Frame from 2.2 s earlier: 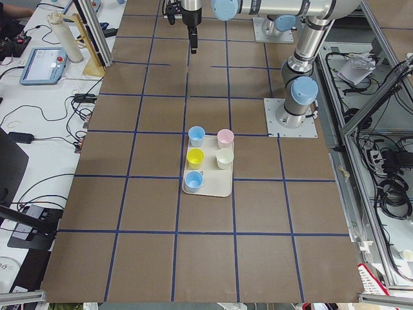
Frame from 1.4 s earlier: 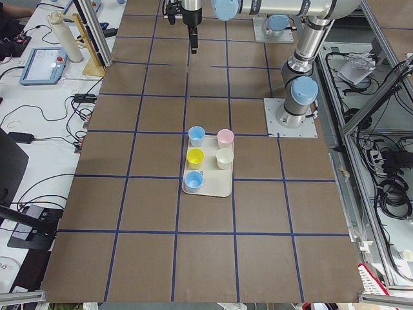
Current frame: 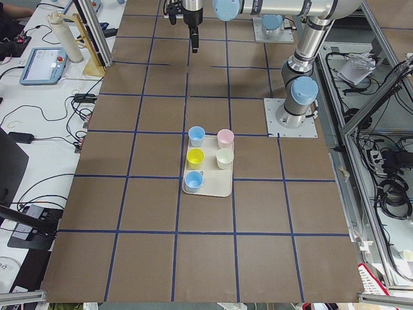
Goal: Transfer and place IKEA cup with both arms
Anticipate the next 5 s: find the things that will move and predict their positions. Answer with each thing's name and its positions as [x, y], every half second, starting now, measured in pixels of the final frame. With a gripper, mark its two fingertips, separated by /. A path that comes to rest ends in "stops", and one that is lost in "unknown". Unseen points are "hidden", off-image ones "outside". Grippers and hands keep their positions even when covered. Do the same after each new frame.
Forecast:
robot's left gripper: [195, 53]/[192, 39] [195, 53]/[193, 39] [195, 53]/[193, 39] [195, 53]/[193, 40] [195, 53]/[193, 40] [195, 53]/[193, 39] [194, 51]/[191, 38] [193, 40]/[190, 24] [199, 39]/[194, 20] [204, 34]/[196, 15] [206, 29]/[197, 12]
robot's right gripper: outside outside outside outside outside outside outside outside outside outside outside/[183, 0]

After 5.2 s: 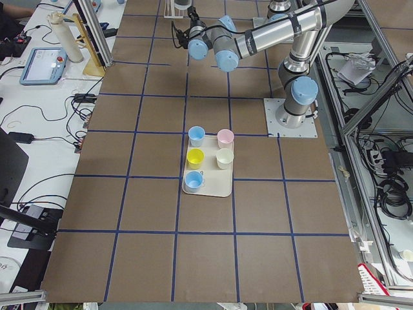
grey cup: [183, 3] [183, 3] [183, 3] [183, 3] [183, 3] [183, 3] [183, 3] [183, 3] [185, 10] [189, 23] hidden
robot's left gripper: [202, 26]/[193, 9] [193, 26]/[184, 10] [196, 22]/[187, 6] [196, 17]/[188, 2] [197, 17]/[188, 1] [194, 13]/outside [192, 9]/[190, 4] [191, 7]/[191, 6] [191, 7]/[190, 7] [190, 26]/[190, 26] [199, 53]/[199, 52]
robot's right gripper: outside/[183, 1] outside/[187, 0] outside/[188, 1] outside/[189, 2] outside/[189, 2] outside/[189, 2] outside/[189, 2] outside/[189, 2] outside/[188, 2] outside outside

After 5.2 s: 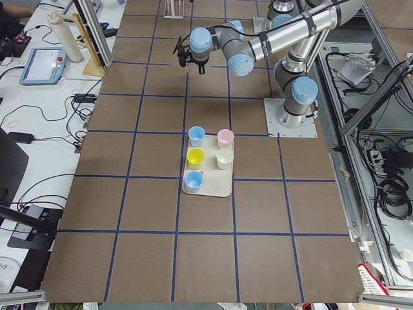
robot's left gripper: [201, 67]/[201, 66] [207, 107]/[207, 107] [219, 146]/[219, 146] [223, 178]/[223, 177] [222, 185]/[222, 184] [221, 190]/[221, 190] [220, 192]/[221, 189] [214, 192]/[220, 174] [197, 139]/[204, 120] [186, 83]/[190, 67] [194, 57]/[195, 43]
robot's right gripper: [192, 2]/outside outside outside outside stops

